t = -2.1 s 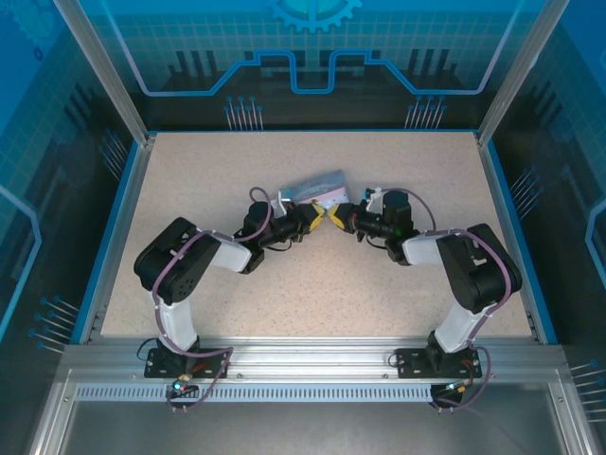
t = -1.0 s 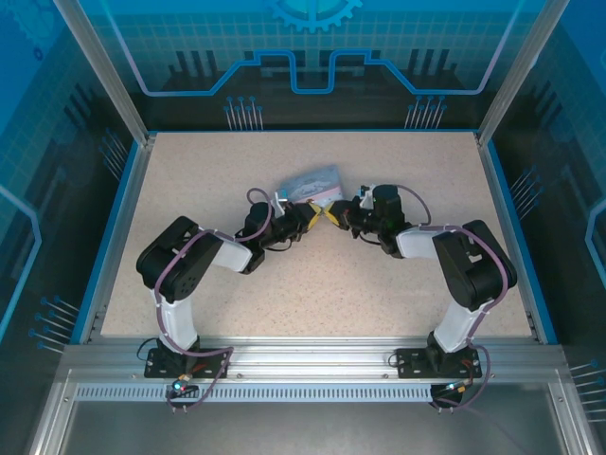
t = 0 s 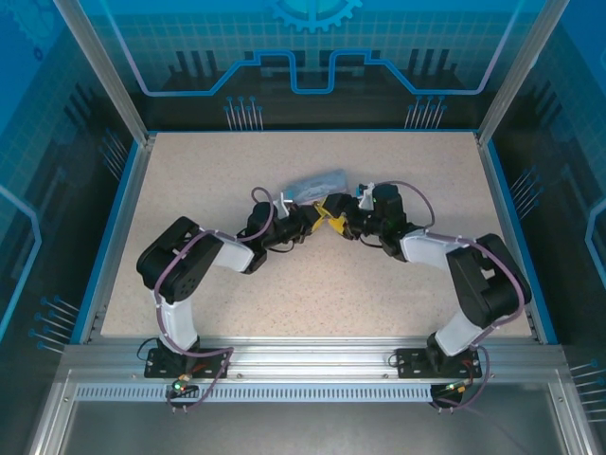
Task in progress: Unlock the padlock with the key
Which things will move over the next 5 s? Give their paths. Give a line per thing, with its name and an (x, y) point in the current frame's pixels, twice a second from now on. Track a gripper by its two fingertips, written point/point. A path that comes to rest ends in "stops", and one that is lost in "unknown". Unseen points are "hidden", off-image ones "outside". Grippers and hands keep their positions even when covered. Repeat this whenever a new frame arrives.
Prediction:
robot's right gripper: (320, 205)/(329, 220) (339, 222)/(355, 228) (337, 222)/(350, 219) (330, 227)/(340, 221) (330, 230)/(340, 222) (329, 230)/(337, 223) (332, 225)/(333, 224) (330, 223)/(337, 218) (333, 232)/(342, 224) (333, 228)/(342, 219) (333, 223)/(334, 221)

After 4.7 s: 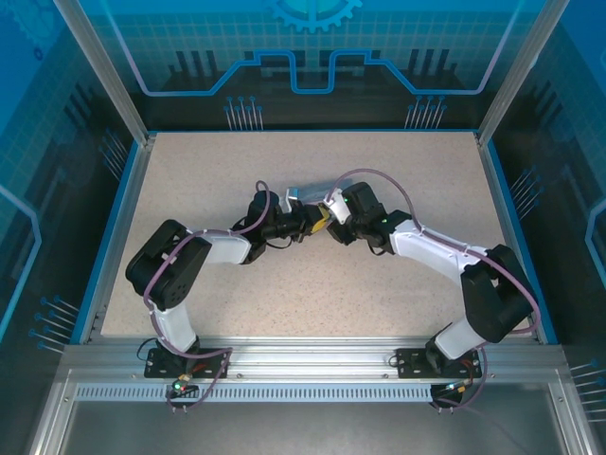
small blue padlock: (327, 216) (326, 216) (325, 218) (324, 225) (324, 233) stops
small silver key: (329, 222) (328, 222) (328, 224) (327, 232) (327, 241) (330, 243) (329, 241) stops
robot's left gripper: (327, 219)/(327, 217) (325, 218)/(326, 216) (325, 219)/(325, 217) (321, 229)/(322, 228) (316, 240)/(319, 238) (308, 253)/(326, 242) (295, 237)/(316, 228) (267, 219)/(293, 210) (255, 216)/(280, 203) (257, 215)/(282, 202) (258, 207)/(282, 193)
robot's right gripper: (333, 227)/(341, 219) (332, 224)/(332, 224) (337, 224)/(349, 219) (334, 234)/(347, 236) (333, 231)/(345, 236) (327, 207)/(338, 213) (336, 210)/(349, 216) (342, 217)/(366, 224) (339, 222)/(361, 227) (330, 230)/(350, 233) (322, 214)/(343, 218)

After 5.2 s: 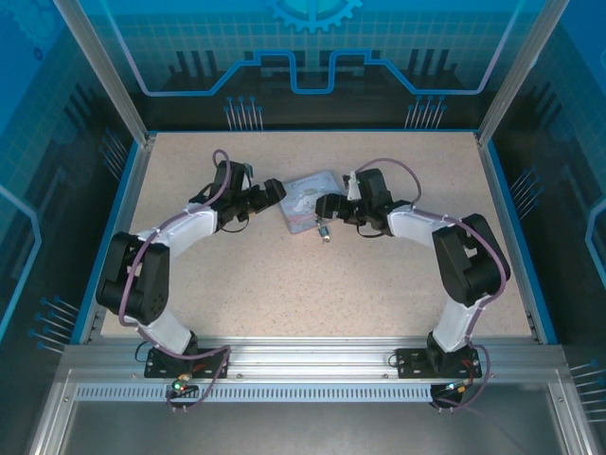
robot's right gripper: (317, 208)/(338, 213) (313, 203)/(333, 208) (324, 210)/(343, 212) (320, 233)/(334, 233) (319, 234)/(332, 232) (317, 232)/(328, 231) (317, 231)/(326, 230) (316, 233)/(324, 231) (318, 233)/(324, 232) (321, 234)/(324, 233) (324, 233)/(325, 233)

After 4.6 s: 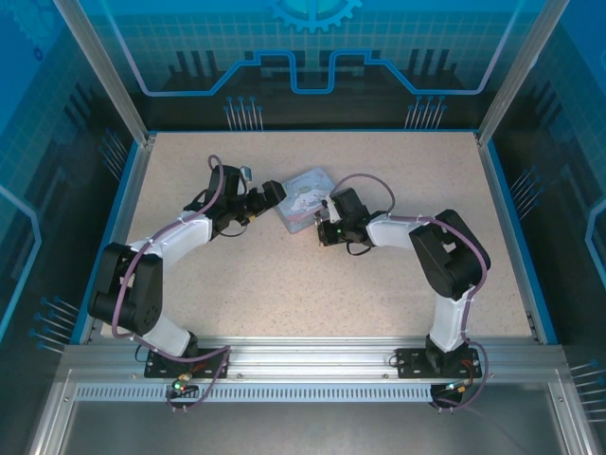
light blue cartoon tin box: (308, 200) (309, 200) (310, 201) (313, 202) (319, 206) stops
small blue padlock: (321, 227) (323, 227) (325, 227) (330, 227) (337, 228) (340, 229) (340, 229) (339, 228) (338, 227) (341, 222) (355, 224)
small silver key: (321, 241) (323, 240) (325, 240) (328, 241) (335, 242) (338, 243) (337, 240) (335, 237) (333, 234) (335, 229) (348, 232)
robot's left gripper: (260, 210)/(283, 195) (260, 209)/(282, 194) (257, 211)/(281, 198) (263, 216)/(289, 205) (270, 217)/(299, 212) (270, 219)/(301, 216) (272, 217)/(303, 215) stops
robot's right gripper: (321, 234)/(323, 233) (325, 233)/(325, 233) (325, 233)/(325, 233) (329, 236)/(329, 236) (337, 236)/(337, 236) (341, 237)/(341, 237) (341, 235)/(341, 235) (341, 233)/(341, 233) (339, 230)/(339, 230) (342, 225)/(342, 225) (355, 230)/(355, 230)

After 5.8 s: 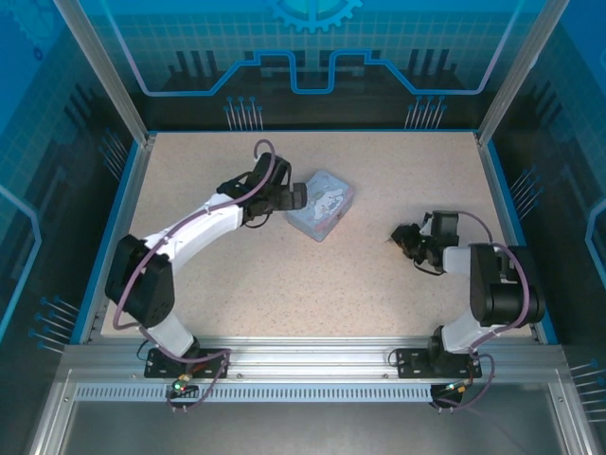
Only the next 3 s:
robot's left gripper: (265, 196)/(298, 195) (239, 195)/(274, 191) (203, 203)/(241, 202) (175, 218)/(211, 211) (191, 219)/(223, 216) (198, 214)/(229, 213) (198, 214)/(229, 213)
robot's right gripper: (392, 235)/(396, 240) (409, 222)/(426, 244) (434, 209)/(460, 230) (429, 219)/(462, 232) (414, 216)/(447, 221) (398, 211)/(430, 209) (394, 213)/(426, 210)

